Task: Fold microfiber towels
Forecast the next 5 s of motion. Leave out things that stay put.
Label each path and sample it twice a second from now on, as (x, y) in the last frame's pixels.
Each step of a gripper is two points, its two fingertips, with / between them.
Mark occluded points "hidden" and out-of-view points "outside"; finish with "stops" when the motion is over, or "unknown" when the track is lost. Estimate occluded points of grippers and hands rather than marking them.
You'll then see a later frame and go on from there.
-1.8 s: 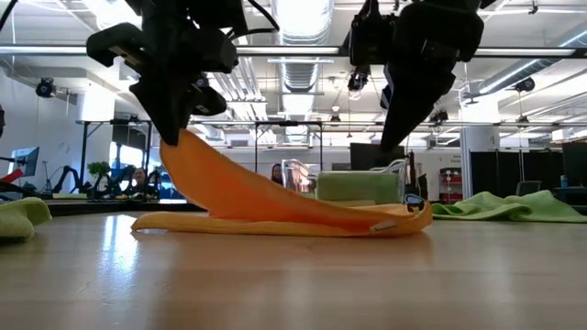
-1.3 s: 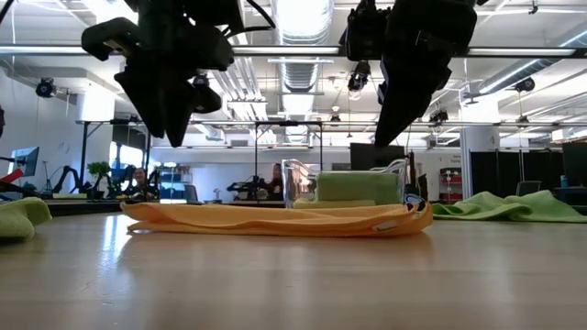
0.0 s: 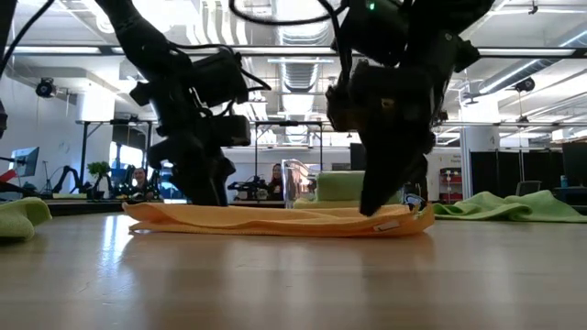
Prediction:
orange microfiber towel: (280, 220) (297, 222) (287, 221) (292, 221) (305, 221) (316, 220) (326, 219) (326, 219) (325, 219) (329, 224) (342, 230)
robot's left gripper: (221, 223)/(215, 224) (220, 222)/(217, 222) (228, 197)/(224, 194) (204, 188)/(201, 187) (211, 154)/(209, 150) (203, 156)/(199, 152) (168, 134)/(164, 133) (167, 113)/(161, 112) (165, 119)/(159, 117) (173, 123)/(166, 120) (222, 110)/(212, 102)
robot's right gripper: (365, 214)/(365, 214) (424, 235)/(424, 235) (388, 209)/(388, 209) (389, 220)/(389, 220) (416, 231)/(416, 231) (395, 194)/(395, 194) (307, 150)/(307, 150) (242, 188)/(242, 188) (236, 225)/(236, 225) (319, 243)/(319, 243) (453, 243)/(453, 243)

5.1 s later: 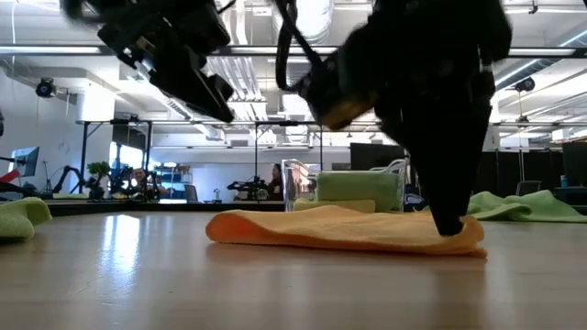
orange microfiber towel: (345, 231) (345, 231) (345, 231) (345, 231) (346, 231) (350, 231) (355, 230) (353, 230) (351, 229) (349, 226) (358, 214)
robot's left gripper: (229, 118)/(218, 111) (242, 156)/(227, 153) (218, 172)/(192, 178) (222, 185)/(194, 193) (221, 214)/(194, 226) (237, 221)/(211, 235) (237, 242)/(227, 248) (233, 233)/(233, 233) (243, 224)/(243, 224) (250, 217)/(250, 217) (271, 191)/(271, 192)
robot's right gripper: (452, 231)/(452, 231) (477, 149)/(477, 149) (508, 124)/(508, 124) (513, 129)/(509, 136) (497, 145)/(492, 151) (460, 168)/(456, 175) (439, 203)/(435, 209) (458, 221)/(444, 230) (443, 256)/(429, 255) (416, 268)/(416, 266) (425, 219)/(425, 219)

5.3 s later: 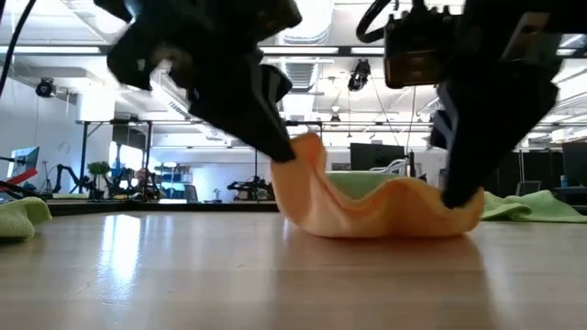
orange microfiber towel: (371, 202) (393, 162) (416, 140) (448, 157) (447, 186) (441, 204) (442, 209) (449, 220) (447, 219) (446, 219) (431, 221)
robot's left gripper: (289, 157)/(289, 157) (244, 116)/(244, 115) (227, 86)/(226, 86) (308, 84)/(308, 84) (323, 115)/(323, 115) (323, 152)/(323, 152) (331, 157)/(331, 157) (333, 158)/(334, 157) (335, 153)/(337, 146) (346, 173)/(349, 166) (349, 195)/(350, 192)
robot's right gripper: (449, 206)/(449, 206) (506, 101)/(506, 101) outside (585, 50)/(585, 50) (541, 119)/(541, 119) (517, 173)/(517, 173) (520, 188)/(520, 188) (526, 192)/(526, 192) (497, 195)/(498, 195) (483, 195)/(487, 196) (471, 170)/(483, 176)

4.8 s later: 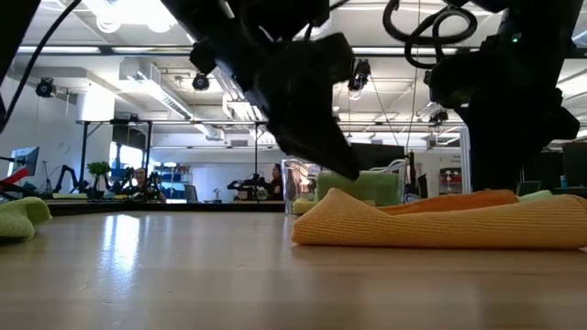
orange microfiber towel: (446, 220) (410, 222) (407, 222) (407, 222) (408, 222) (410, 223) (412, 223) (414, 222) (410, 214) (399, 174) (386, 140)
robot's left gripper: (355, 171)/(357, 165) (312, 220)/(311, 220) (320, 177)/(319, 173) (290, 140)/(275, 140) (284, 180)/(266, 184) (306, 172)/(291, 175) (305, 227)/(291, 238) (310, 238)/(304, 245) (318, 231)/(318, 231) (321, 142)/(321, 142) (322, 76)/(322, 76)
robot's right gripper: (479, 191)/(490, 194) (476, 132)/(487, 142) (466, 134)/(472, 149) (508, 107)/(494, 137) (505, 176)/(479, 191) (501, 226)/(475, 226) (497, 244)/(478, 241) (493, 247)/(481, 245) (485, 243)/(485, 243) (461, 155)/(460, 155) (420, 77)/(420, 77)

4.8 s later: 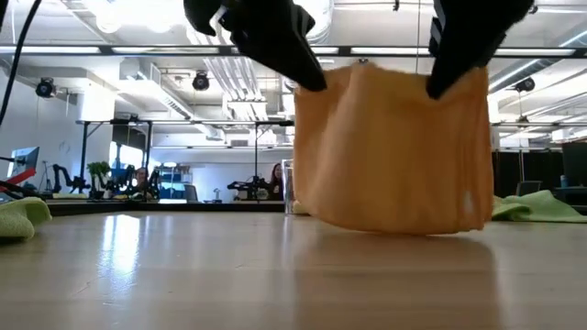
orange microfiber towel: (393, 149) (375, 127) (358, 109) (339, 112) (337, 122) (336, 130) (336, 138) (337, 161) (345, 175) (349, 183) (349, 186)
robot's left gripper: (322, 89)/(322, 89) (324, 74)/(324, 74) (328, 66)/(328, 66) (319, 79)/(319, 79) (319, 92)/(319, 92) (321, 97)/(321, 97) (321, 108)/(321, 108) (315, 130)/(315, 130) (314, 150)/(314, 150) (319, 160)/(319, 160) (315, 164)/(315, 164)
robot's right gripper: (432, 100)/(432, 100) (410, 73)/(410, 73) (385, 75)/(385, 75) (361, 86)/(361, 86) (354, 98)/(354, 98) (354, 106)/(354, 106) (353, 119)/(353, 119) (357, 147)/(357, 147) (371, 156)/(371, 156) (382, 170)/(382, 170) (383, 172)/(383, 172)

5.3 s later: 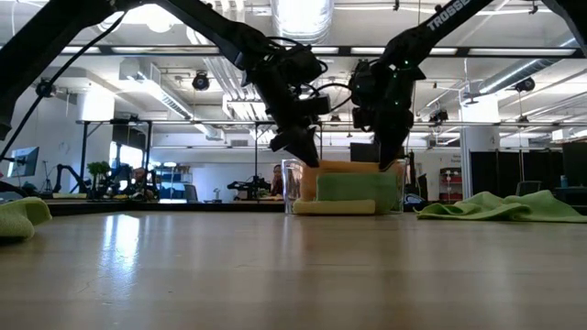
robot's left gripper: (316, 163)/(315, 164) (317, 137)/(316, 141) (287, 110)/(289, 111) (248, 120)/(250, 118) (217, 121)/(218, 113) (142, 136)/(148, 121) (67, 144)/(86, 138) (39, 176)/(63, 176) (35, 194)/(59, 196) (18, 197)/(40, 201) (4, 207)/(25, 212)
robot's right gripper: (382, 171)/(382, 172) (385, 148)/(386, 151) (396, 102)/(398, 107) (421, 107)/(423, 114) (419, 99)/(419, 108) (430, 90)/(428, 99) (427, 91)/(426, 100) (413, 87)/(413, 95) (410, 85)/(410, 93) (408, 84)/(408, 93) (399, 77)/(398, 87)

